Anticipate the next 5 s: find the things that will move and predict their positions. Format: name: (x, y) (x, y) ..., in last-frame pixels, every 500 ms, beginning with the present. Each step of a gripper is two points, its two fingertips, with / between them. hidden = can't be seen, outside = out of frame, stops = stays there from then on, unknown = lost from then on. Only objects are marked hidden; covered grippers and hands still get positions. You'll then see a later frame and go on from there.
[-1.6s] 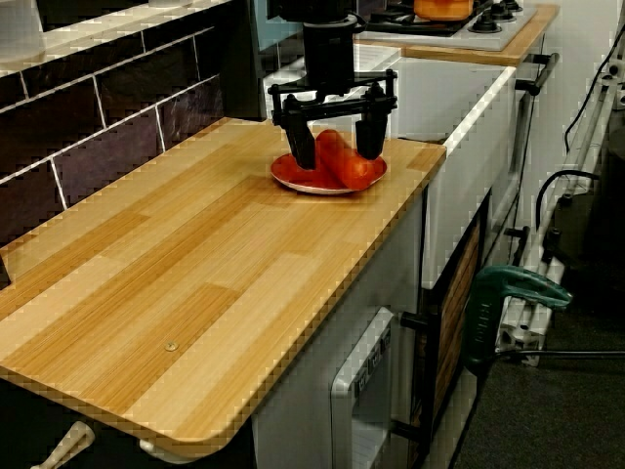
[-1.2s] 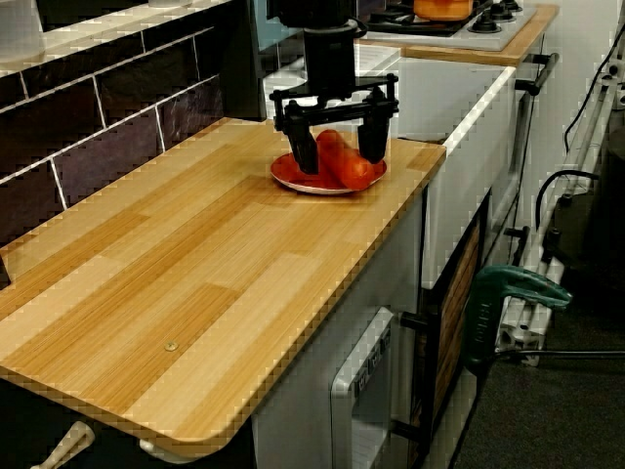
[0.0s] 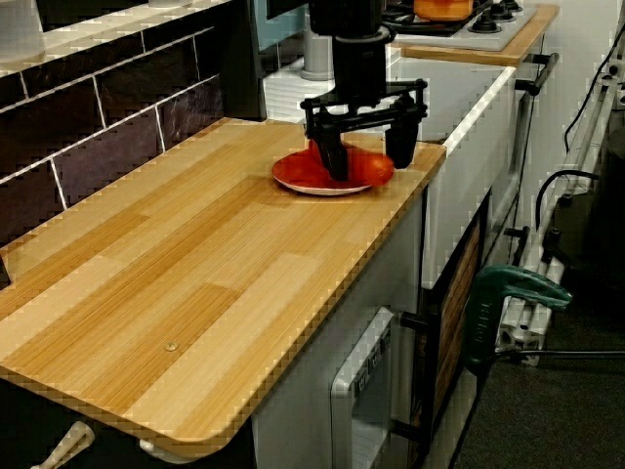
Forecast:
red-orange toy sausage: (352, 162) (346, 152) (333, 137) (309, 115) (257, 126) (209, 151) (206, 196) (203, 241) (194, 253) stops
red plate: (330, 172) (316, 169) (308, 168) stops
black robot gripper: (340, 178)/(399, 167) (336, 182)/(384, 171) (323, 177)/(366, 165) (297, 159)/(343, 146) (248, 180)/(299, 161) (201, 210)/(259, 185) (193, 234)/(253, 210) (184, 259)/(246, 234) (172, 262)/(239, 232) (156, 270)/(224, 235) (139, 282)/(206, 248)

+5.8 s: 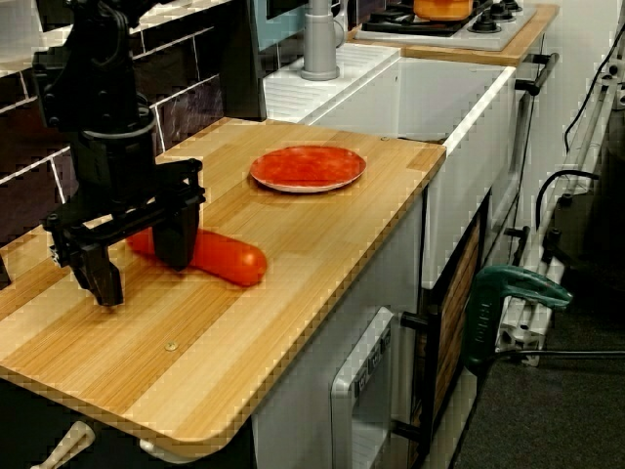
red-orange toy sausage: (195, 250) (225, 234) (256, 218) (244, 222) (204, 240) (247, 220) (269, 210) (259, 214) (249, 219) (258, 218) (266, 205)
black robot gripper: (111, 303)/(177, 268) (129, 285)/(191, 248) (147, 266)/(205, 229) (173, 224)/(232, 192) (205, 167)/(267, 143) (200, 188)/(262, 162) (201, 204)/(263, 176) (212, 212)/(269, 185) (222, 220)/(276, 193) (231, 234)/(284, 206) (243, 226)/(291, 199)

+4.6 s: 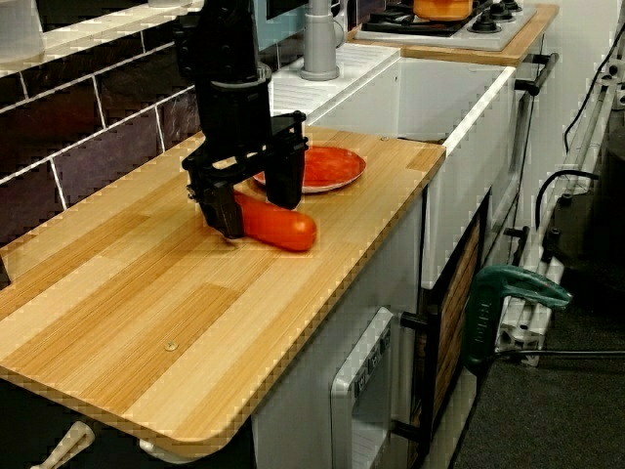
red-orange toy sausage: (260, 218) (267, 202) (275, 185) (304, 152) (348, 108) (340, 123) (330, 136) (318, 146) (306, 155) (305, 159) (310, 159)
black robot gripper: (233, 236)/(285, 208) (245, 223)/(292, 197) (257, 210)/(299, 185) (284, 176)/(328, 161) (322, 128)/(371, 128) (312, 141)/(361, 144) (300, 150)/(351, 153) (284, 154)/(341, 153) (267, 158)/(331, 153) (267, 163)/(330, 156) (278, 169)/(333, 162)

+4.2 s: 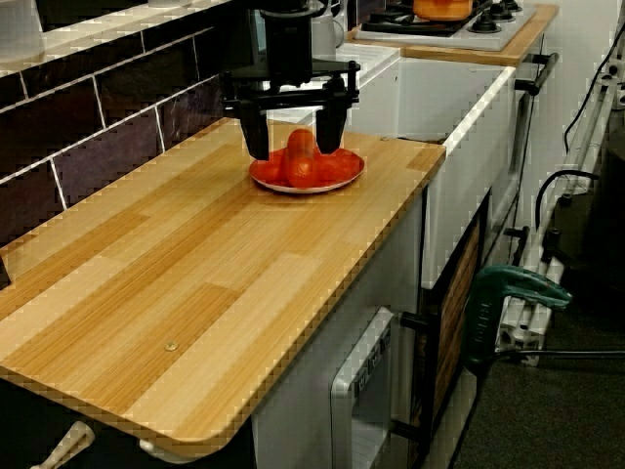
red-orange toy sausage: (302, 159) (307, 159) (312, 159) (317, 159) (300, 148) (268, 143) (203, 180) (203, 217) (207, 245) (217, 260) (219, 261)
black robot gripper: (261, 159)/(327, 152) (271, 165)/(331, 158) (282, 171)/(335, 164) (293, 177)/(339, 170) (279, 173)/(323, 162) (250, 176)/(296, 159) (188, 218)/(240, 191) (184, 254)/(235, 225) (182, 281)/(238, 249) (182, 293)/(250, 259) (145, 308)/(216, 269)

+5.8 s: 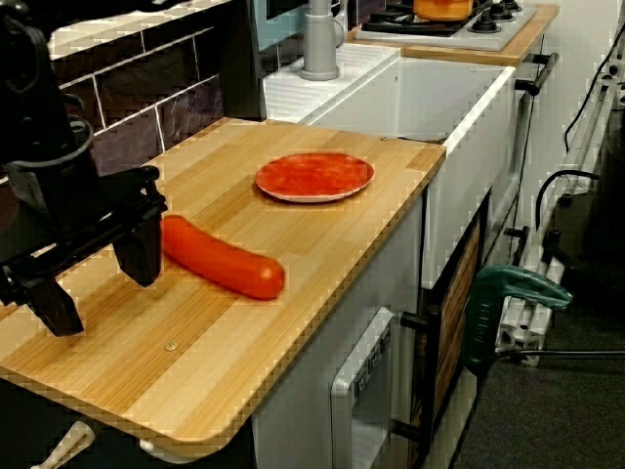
red-orange toy sausage: (220, 258) (221, 258) (223, 258) (222, 259) (219, 260) (221, 259) (224, 258) (244, 222) (277, 161) (294, 142) (300, 150)
black robot gripper: (68, 333)/(144, 284) (114, 284)/(188, 242) (160, 235)/(232, 200) (185, 234)/(255, 202) (197, 266)/(265, 234) (205, 278)/(267, 243) (214, 290)/(270, 252) (233, 257)/(285, 223) (260, 193)/(307, 168) (275, 169)/(322, 151) (282, 173)/(331, 157)

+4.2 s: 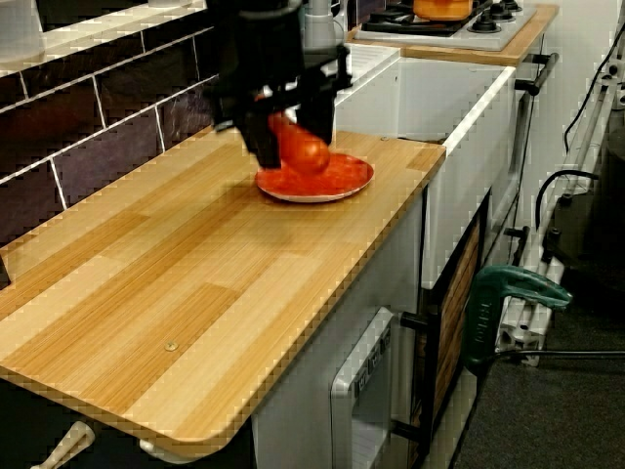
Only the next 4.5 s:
red-orange toy sausage: (290, 137) (296, 145) (303, 153) (309, 162) stops
black robot gripper: (270, 167)/(316, 147) (278, 171)/(325, 153) (285, 174)/(334, 160) (292, 178)/(343, 167) (291, 167)/(346, 156) (288, 152)/(347, 140) (285, 138)/(348, 124) (285, 144)/(347, 131) (287, 164)/(344, 153) (289, 180)/(342, 171)

